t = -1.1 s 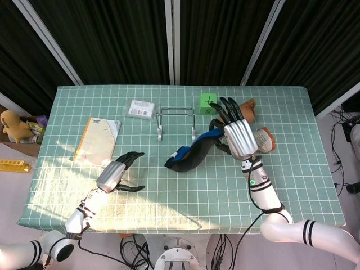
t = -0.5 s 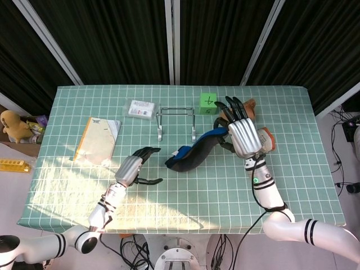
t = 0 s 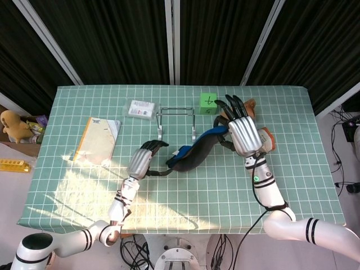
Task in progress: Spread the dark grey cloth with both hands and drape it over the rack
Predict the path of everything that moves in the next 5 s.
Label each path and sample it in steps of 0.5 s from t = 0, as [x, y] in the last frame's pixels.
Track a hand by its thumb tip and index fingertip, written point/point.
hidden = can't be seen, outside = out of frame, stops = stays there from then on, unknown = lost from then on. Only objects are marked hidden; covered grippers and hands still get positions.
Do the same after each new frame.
dark grey and blue cloth: [196, 151] [195, 150] [194, 151] [193, 151] [192, 150] [188, 149] [182, 148] [176, 142] [174, 133] [174, 122] [173, 116]
left hand: [172, 170]/[168, 145] [177, 170]/[177, 145] [174, 166]/[178, 148] [174, 164]/[176, 151] [168, 159]/[166, 151] [158, 155]/[156, 149] [147, 153]/[145, 146] [135, 144]/[134, 137] [133, 129]/[131, 123] [136, 113]/[135, 107] [136, 102]/[135, 97]
right hand: [219, 138]/[215, 126] [217, 139]/[212, 125] [215, 140]/[210, 126] [214, 140]/[209, 127] [216, 139]/[211, 127] [217, 139]/[213, 127] [215, 141]/[211, 131] [212, 139]/[207, 127] [210, 127]/[206, 114] [207, 112]/[205, 99] [203, 100]/[203, 88]

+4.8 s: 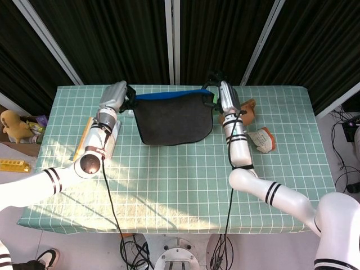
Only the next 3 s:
dark grey and blue cloth: [173, 118] [172, 115] [171, 112] [171, 114] [173, 122] [175, 128] [175, 128]
left hand: [136, 105]/[134, 100] [136, 98]/[135, 93] [137, 95]/[136, 89] [138, 94]/[138, 88] [143, 89]/[133, 69] [130, 97]/[113, 64] [105, 114]/[88, 79]
right hand: [204, 103]/[203, 90] [202, 97]/[202, 84] [200, 89]/[201, 77] [198, 91]/[199, 78] [193, 91]/[203, 66] [210, 110]/[223, 73] [240, 139]/[247, 96]

